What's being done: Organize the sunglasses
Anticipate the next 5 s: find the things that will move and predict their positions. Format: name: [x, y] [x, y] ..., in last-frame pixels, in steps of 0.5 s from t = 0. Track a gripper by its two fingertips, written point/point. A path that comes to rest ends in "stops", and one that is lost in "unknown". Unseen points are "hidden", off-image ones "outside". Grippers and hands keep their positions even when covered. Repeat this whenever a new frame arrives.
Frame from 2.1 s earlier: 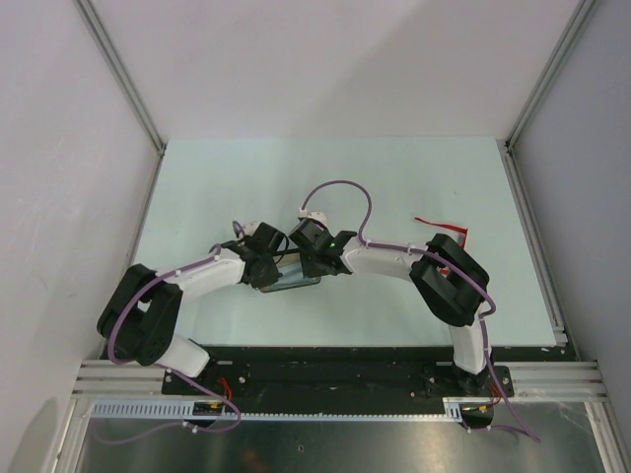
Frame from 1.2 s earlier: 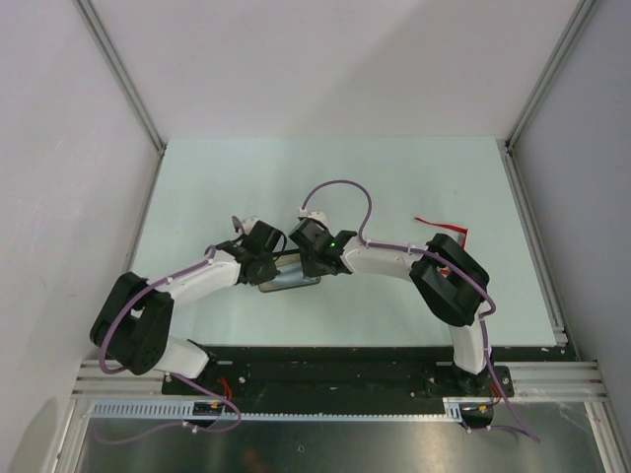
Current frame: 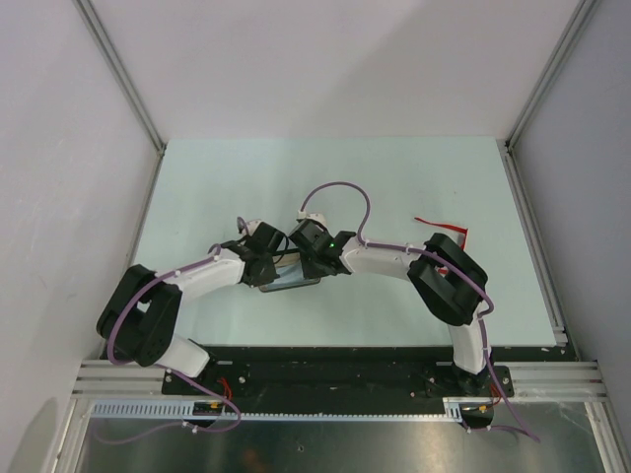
robot's left gripper: [266, 279]/[266, 279] [266, 278]/[266, 278] [266, 275]/[266, 275] [266, 275]/[266, 275] [265, 278]/[266, 278] [262, 275]/[267, 274] [265, 270]/[269, 268] [266, 279]/[271, 277] [267, 279]/[272, 276] [267, 278]/[274, 274] [264, 272]/[274, 267]
robot's right gripper: [307, 274]/[310, 274] [305, 268]/[305, 268] [307, 268]/[307, 268] [310, 273]/[310, 273] [309, 272]/[312, 271] [309, 271]/[315, 270] [301, 262]/[303, 262] [301, 270]/[302, 270] [305, 267]/[306, 266] [310, 270]/[316, 269] [309, 271]/[316, 269]

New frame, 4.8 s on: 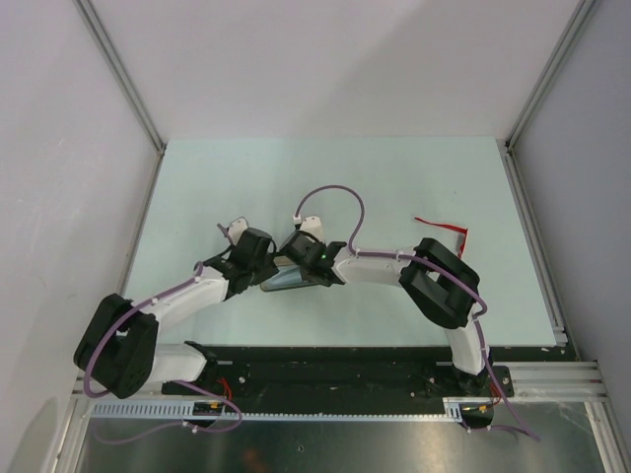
light blue cleaning cloth: [291, 278] [291, 278] [291, 278] [297, 280] [320, 288] [342, 305] [346, 307] [347, 307] [348, 307] [347, 306] [340, 298]
robot's left gripper: [265, 272]/[274, 267] [263, 276]/[272, 270] [262, 274]/[272, 269] [260, 275]/[271, 269] [265, 275]/[277, 270] [283, 288]/[298, 283] [306, 298]/[323, 295] [318, 306]/[328, 304] [326, 308]/[331, 307] [329, 306]/[329, 306] [326, 294]/[326, 294]
robot's right gripper: [309, 271]/[317, 269] [310, 271]/[312, 271] [310, 271]/[310, 271] [317, 272]/[317, 272] [343, 282]/[343, 282] [368, 307]/[368, 307] [371, 309]/[371, 309] [371, 309]/[371, 309] [371, 309]/[371, 309] [371, 309]/[371, 309] [359, 297]/[359, 297]

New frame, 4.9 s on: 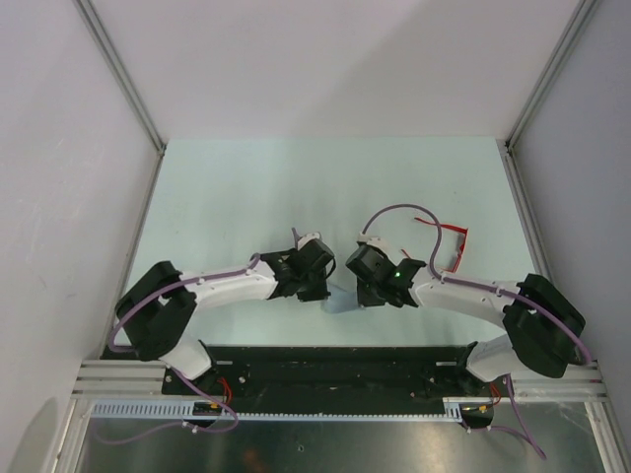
light blue cleaning cloth: [342, 300] [322, 284] [302, 280] [294, 277] stops
robot's left gripper: [326, 296]/[326, 296] [308, 277]/[308, 277] [285, 274]/[285, 274] [271, 276]/[271, 276] [267, 278]/[267, 278] [267, 275]/[267, 275] [267, 272]/[267, 272] [268, 268]/[268, 268] [268, 268]/[268, 268] [269, 272]/[269, 272] [269, 273]/[269, 273]
robot's right gripper: [362, 300]/[362, 300] [343, 284]/[343, 284] [320, 273]/[320, 273] [312, 271]/[312, 271] [308, 268]/[308, 268] [309, 269]/[309, 269] [310, 269]/[310, 269] [309, 265]/[309, 265] [309, 265]/[309, 265] [310, 267]/[310, 267] [312, 270]/[312, 270]

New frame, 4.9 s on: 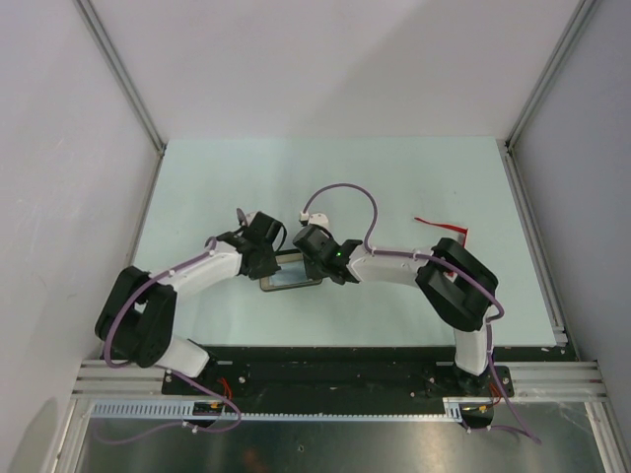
robot's left gripper: [269, 273]/[269, 273] [269, 275]/[269, 275] [269, 276]/[269, 276] [265, 278]/[270, 276] [267, 274]/[269, 273] [269, 278]/[270, 278] [267, 284]/[267, 284] [266, 284]/[266, 284] [266, 284]/[266, 284] [265, 269]/[267, 269] [246, 253]/[269, 248]
robot's right gripper: [312, 269]/[312, 269] [313, 270]/[313, 270] [314, 272]/[314, 272] [309, 270]/[316, 268] [310, 268]/[310, 268] [312, 273]/[312, 273] [314, 274]/[314, 274] [309, 271]/[310, 270] [315, 279]/[315, 279] [310, 273]/[317, 271] [334, 240]/[355, 238]

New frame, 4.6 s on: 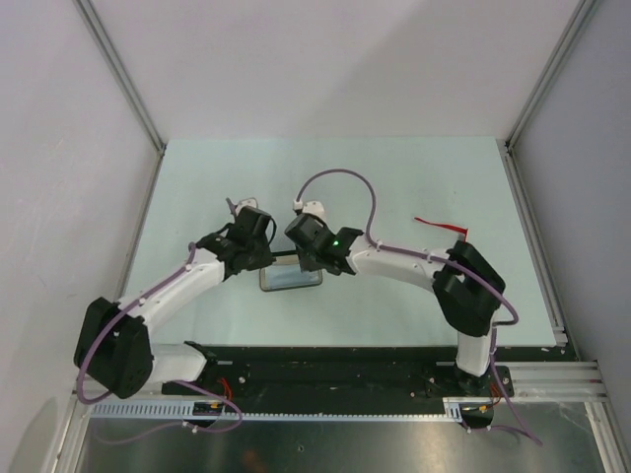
red sunglasses: [446, 247] [446, 247] [446, 247] [446, 247] [446, 247] [442, 244] [429, 230] [398, 214] [351, 206] [328, 225] [314, 245]
robot's left gripper: [265, 260]/[268, 259] [237, 245]/[270, 238] [241, 218]/[276, 216] [243, 214]/[278, 213] [246, 215]/[280, 214] [248, 212]/[282, 211] [249, 208]/[283, 207] [262, 176]/[292, 177] [271, 195]/[289, 220] [285, 227]/[288, 262] [291, 234]/[294, 268]
robot's right gripper: [305, 261]/[315, 259] [365, 218]/[400, 218] [424, 217]/[454, 212] [433, 217]/[457, 205] [442, 227]/[465, 215] [445, 234]/[464, 224] [454, 223]/[454, 223] [413, 175]/[413, 175] [355, 159]/[355, 159] [340, 182]/[340, 182] [326, 195]/[326, 195]

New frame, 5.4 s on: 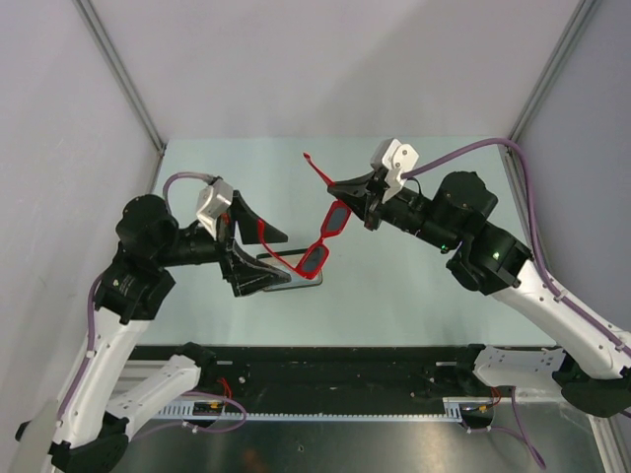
red sunglasses: [314, 233] [312, 251] [309, 264] [313, 255] [314, 251] [316, 250] [318, 250] [319, 250] [321, 249] [329, 245] [333, 215]
robot's left gripper: [289, 238]/[291, 274] [292, 230]/[292, 269] [303, 226]/[303, 258] [303, 225]/[303, 253] [315, 236]/[313, 242] [318, 244]/[315, 249] [319, 245]/[318, 248] [323, 249]/[322, 249] [323, 250]/[323, 250] [327, 246]/[327, 246] [331, 213]/[331, 213]
robot's right gripper: [330, 185]/[330, 185] [321, 199]/[321, 199] [303, 215]/[303, 215] [311, 202]/[311, 202] [315, 197]/[315, 197] [314, 195]/[314, 195] [314, 193]/[314, 193] [313, 195]/[313, 195] [311, 192]/[311, 192] [306, 213]/[327, 172] [355, 188]/[392, 148]

